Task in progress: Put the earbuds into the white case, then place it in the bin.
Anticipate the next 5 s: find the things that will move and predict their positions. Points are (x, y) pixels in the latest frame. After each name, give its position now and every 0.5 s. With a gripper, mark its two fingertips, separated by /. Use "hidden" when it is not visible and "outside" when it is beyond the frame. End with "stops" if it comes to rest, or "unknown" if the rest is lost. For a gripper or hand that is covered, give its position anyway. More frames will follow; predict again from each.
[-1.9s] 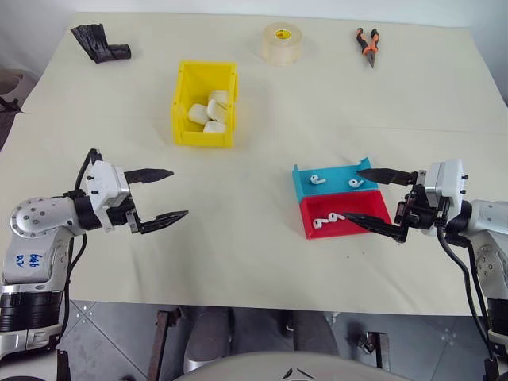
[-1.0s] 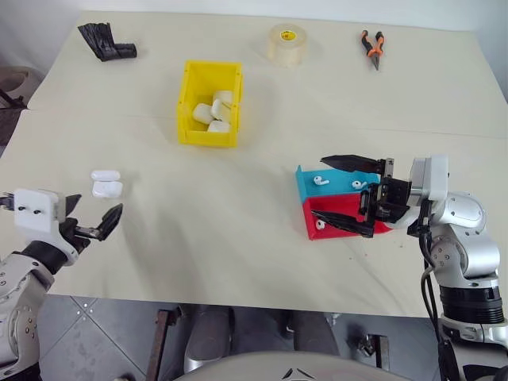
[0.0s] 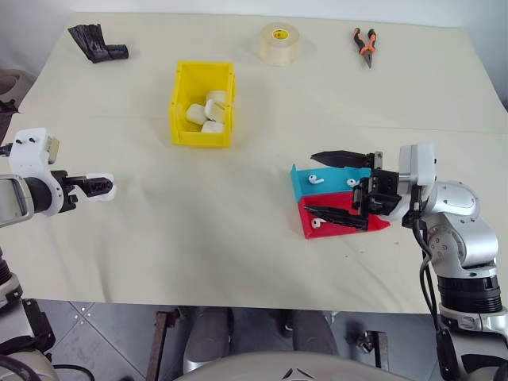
white earbud case: (100, 187) (100, 187) (101, 187) (105, 176) (153, 171) (218, 187) (283, 203) (293, 209) (296, 212) stops
left gripper: (108, 183)/(113, 185) (117, 187)/(123, 187) (115, 189)/(121, 191) (117, 180)/(126, 181) (153, 167)/(172, 180) (219, 177)/(233, 203) (284, 186)/(294, 225) (294, 191)/(302, 232) (298, 193)/(306, 235) stops
right gripper: (310, 156)/(303, 206) (302, 158)/(295, 208) (300, 157)/(293, 207) (302, 162)/(294, 212) (323, 170)/(313, 218) (350, 182)/(339, 227) (378, 194)/(364, 237) (347, 207)/(342, 248) (345, 212)/(341, 236) (344, 215)/(340, 231) (341, 217)/(338, 229)

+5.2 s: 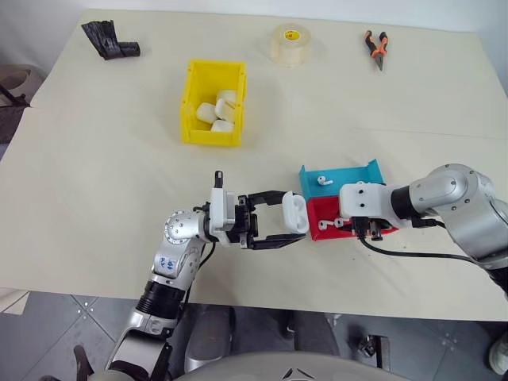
white earbud case: (295, 213) (294, 214) (290, 217) (294, 208) (295, 198) (295, 192) (294, 193) (288, 186) (276, 192) stops
white earbud: (341, 222) (341, 220) (346, 207) (324, 169) (308, 168) (302, 173) (301, 178) (294, 177) (280, 183) stops
left gripper: (297, 194)/(306, 236) (295, 196)/(305, 237) (291, 199)/(300, 240) (296, 190)/(303, 233) (296, 182)/(305, 224) (295, 176)/(306, 218) (295, 177)/(306, 218) (288, 171)/(300, 212) (276, 176)/(288, 215) stops
right gripper: (340, 218)/(337, 228) (337, 217)/(335, 224) (342, 200)/(339, 211) (322, 160)/(314, 173) (307, 159)/(298, 171) (302, 163)/(293, 175) (303, 160)/(292, 179) (325, 158)/(303, 201) (390, 171)/(369, 208) (360, 143)/(350, 181) (321, 159)/(323, 190)

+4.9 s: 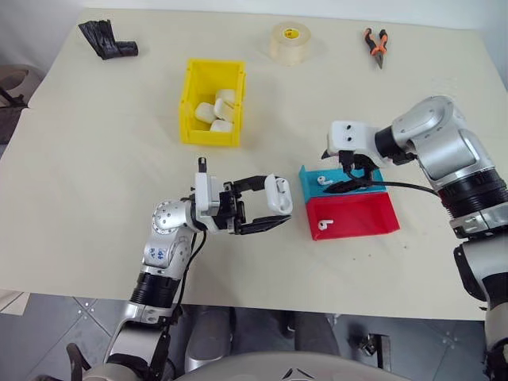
white earbud case: (279, 194) (277, 191) (275, 189) (275, 188) (276, 187) (276, 187) stops
white earbud: (281, 185) (279, 182) (278, 179) (277, 179) (278, 178) (278, 177) stops
white earbud: (324, 181) (319, 180) (316, 179) (313, 179) (313, 178) hidden hidden (335, 177) stops
white earbud: hidden (357, 183) (353, 182) (351, 182) (351, 182) (351, 182) (353, 182) (355, 179) (354, 178) (354, 178) (350, 175)
left gripper: (277, 178)/(291, 217) (275, 175)/(291, 212) (274, 174)/(290, 210) (274, 173)/(289, 209) (275, 171)/(291, 208) (275, 171)/(291, 207) stops
right gripper: (321, 157)/(323, 191) (317, 166)/(321, 187) (310, 167)/(315, 186) (308, 171)/(312, 184) (304, 172)/(308, 184) (305, 175)/(307, 182) (329, 166)/(333, 185) (348, 162)/(352, 185) (348, 166)/(351, 184) (348, 169)/(350, 183) (345, 170)/(346, 181)

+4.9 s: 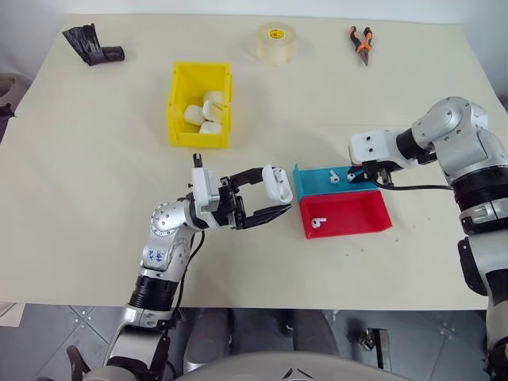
white earbud case: (277, 184) (284, 181) (291, 178) (286, 179) (278, 182) (270, 184) (269, 194) (273, 199) (270, 183) (220, 115) (211, 103)
white earbud: (279, 175) (286, 171) (294, 168) (291, 169) (283, 173) (275, 176) (273, 185) hidden hidden hidden hidden
white earbud: (334, 177) hidden hidden hidden hidden hidden hidden hidden (345, 179) hidden hidden
white earbud: (353, 177) (336, 169) (318, 160) (302, 170) (289, 181) (275, 192) (274, 201) hidden hidden hidden hidden
left gripper: (275, 169)/(292, 205) (282, 165)/(298, 203) (289, 162)/(304, 201) (285, 163)/(298, 202) (277, 166)/(287, 203) (270, 168)/(276, 205) (270, 178)/(274, 211) (274, 184)/(277, 216) (268, 167)/(278, 200) (210, 106)/(236, 126) (198, 89)/(233, 94)
right gripper: (348, 171)/(350, 183) (333, 163)/(331, 174) (318, 154)/(312, 165) (313, 161)/(306, 176) (317, 168)/(308, 190) (321, 175)/(310, 204) (284, 186)/(282, 194) (277, 198)/(276, 202) (306, 183)/(302, 194) (363, 133)/(334, 171) (360, 129)/(329, 167)

